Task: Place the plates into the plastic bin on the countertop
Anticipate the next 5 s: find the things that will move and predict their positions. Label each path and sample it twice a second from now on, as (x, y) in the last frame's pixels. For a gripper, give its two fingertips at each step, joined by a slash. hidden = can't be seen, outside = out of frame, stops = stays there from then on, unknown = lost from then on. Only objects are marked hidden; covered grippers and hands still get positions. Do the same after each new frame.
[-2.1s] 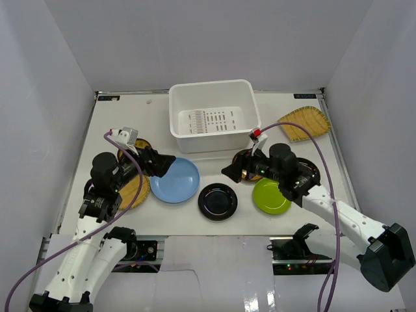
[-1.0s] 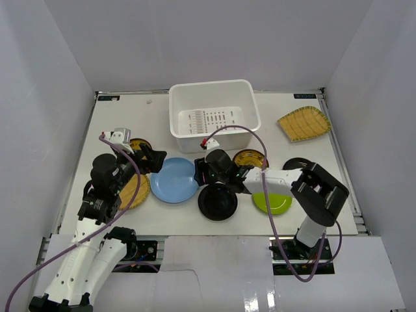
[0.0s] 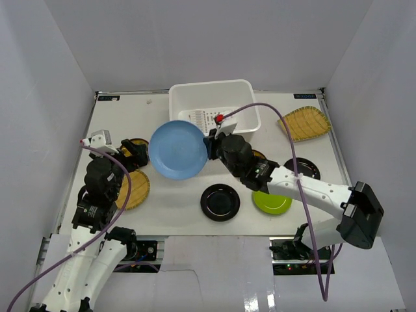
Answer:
blue plate: (178, 150) (204, 90) (209, 121) (211, 125) stops
round woven bamboo plate: (130, 189) (130, 189) (130, 189) (130, 189) (130, 189) (131, 189) (155, 174) (197, 104) (209, 114) (211, 117) (212, 121)
robot's left gripper: (124, 150)/(144, 144) (123, 152)/(144, 145) (126, 151)/(147, 146) (126, 150)/(146, 144) (116, 147)/(137, 141) (117, 148)/(138, 143) (107, 150)/(129, 143) (110, 150)/(131, 143) (115, 150)/(136, 144) (117, 150)/(138, 144) (124, 149)/(145, 145)
robot's right gripper: (205, 138)/(205, 138) (229, 86)/(229, 86) (224, 111)/(233, 110) (185, 140)/(197, 137) (151, 191)/(161, 190) (146, 191)/(146, 191) (174, 171)/(174, 171) (230, 91)/(230, 91) (224, 115)/(224, 116) (219, 116)/(233, 120) (257, 93)/(271, 98)

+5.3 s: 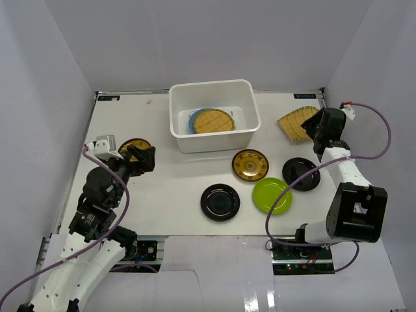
fan-shaped woven bamboo plate: (304, 123) (304, 122) (302, 119) (269, 98) (219, 65) (211, 103) (210, 114) (210, 117) stops
yellow patterned plate: (135, 153) (135, 153) (135, 153) (135, 153) (135, 153) (135, 153) (135, 153) (135, 153) (135, 153) (135, 153) (133, 141)
robot's left gripper: (133, 149)/(154, 147) (152, 151)/(173, 151) (149, 149)/(170, 150) (141, 148)/(162, 146) (139, 147)/(160, 145) (139, 147)/(160, 145) (140, 147)/(161, 145) (145, 156)/(165, 151) (132, 163)/(145, 149) (122, 176)/(130, 160) (127, 162)/(128, 160)
robot's right gripper: (305, 121)/(312, 129) (305, 135)/(312, 147) (308, 133)/(308, 133) (306, 92)/(306, 92) (240, 60)/(240, 60) (227, 97)/(227, 97) (224, 110)/(225, 110) (217, 102)/(230, 104) (218, 134)/(226, 132) (229, 184)/(242, 181) (234, 195)/(246, 192)

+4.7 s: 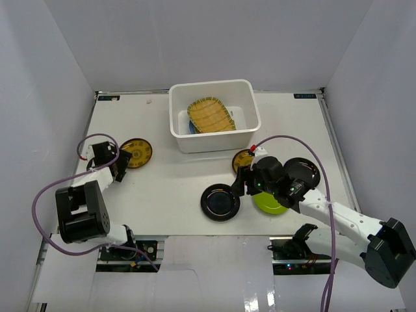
yellow patterned plate: (135, 153) (132, 135) (140, 114) (199, 82) (205, 109) (210, 117) (211, 118) (212, 118) (213, 117) hidden hidden
black plate: (220, 202) (218, 204) (216, 199) (212, 170) (236, 115) (221, 101) (212, 110) (211, 119) stops
green plate: (272, 196) (272, 196) (272, 196) (272, 196) (272, 196) (272, 196) (272, 196) (272, 196) (272, 196) (273, 201) (258, 218)
robot's left gripper: (124, 172)/(130, 156) (127, 159)/(127, 159) (117, 122)/(117, 122) (179, 85)/(179, 85) (190, 108)/(190, 108) (187, 111)/(199, 107) (173, 83)/(184, 81) (216, 172)/(228, 173) (242, 191)/(255, 195) (250, 198)/(258, 201) (250, 197)/(250, 197)
robot's right gripper: (232, 187)/(244, 183) (234, 197)/(245, 195) (231, 198)/(231, 198) (231, 161)/(231, 161) (257, 112)/(257, 112) (238, 98)/(238, 98) (228, 108)/(228, 108) (221, 110)/(229, 111) (261, 98)/(269, 99) (312, 157)/(321, 163) (314, 178)/(324, 189)

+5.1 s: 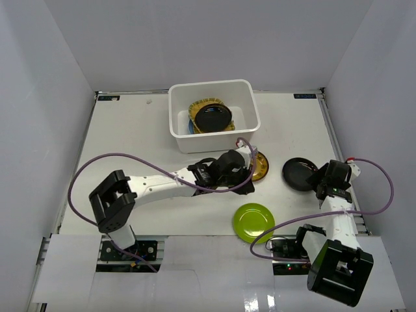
green plate: (254, 223) (254, 223) (254, 223) (255, 230) (253, 190) (214, 110) (208, 106) (210, 114) stops
black plate: (301, 174) (300, 173) (297, 172) (300, 154) (305, 116) (263, 97) (232, 91) (215, 103) (210, 113) (205, 117) (205, 117)
robot's left gripper: (254, 190)/(254, 190) (230, 204)/(242, 211) (229, 220)/(239, 226) (239, 220)/(239, 220) (233, 182)/(233, 182) (190, 103)/(190, 103) (193, 115)/(193, 115) (184, 118)/(198, 114) (175, 92)/(190, 89) (205, 159)/(218, 160) (194, 156)/(208, 160)
robot's right gripper: (313, 180)/(323, 191) (309, 185)/(316, 193) (311, 182)/(311, 182) (314, 164)/(314, 164) (321, 126)/(321, 126) (289, 103)/(289, 103) (246, 84)/(246, 84) (233, 101)/(233, 101) (221, 111)/(223, 111) (231, 111)/(242, 111) (264, 164)/(274, 169)

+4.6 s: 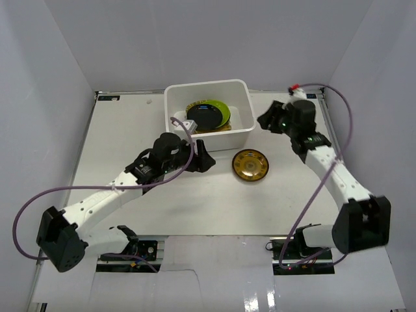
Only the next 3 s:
yellow patterned plate: (250, 165) (248, 165) (244, 159) (230, 128) (212, 106) (207, 116) (206, 115)
robot's left gripper: (202, 159)/(215, 161) (189, 154)/(205, 158) (167, 137)/(189, 141) (147, 134)/(172, 133) (144, 138)/(168, 137) (146, 138)/(170, 137) (153, 134)/(177, 134)
robot's right gripper: (257, 119)/(266, 120) (263, 165)/(271, 170) (268, 163)/(268, 163) (255, 113)/(255, 113) (226, 105)/(226, 105) (221, 96)/(237, 98) (262, 135)/(280, 134)

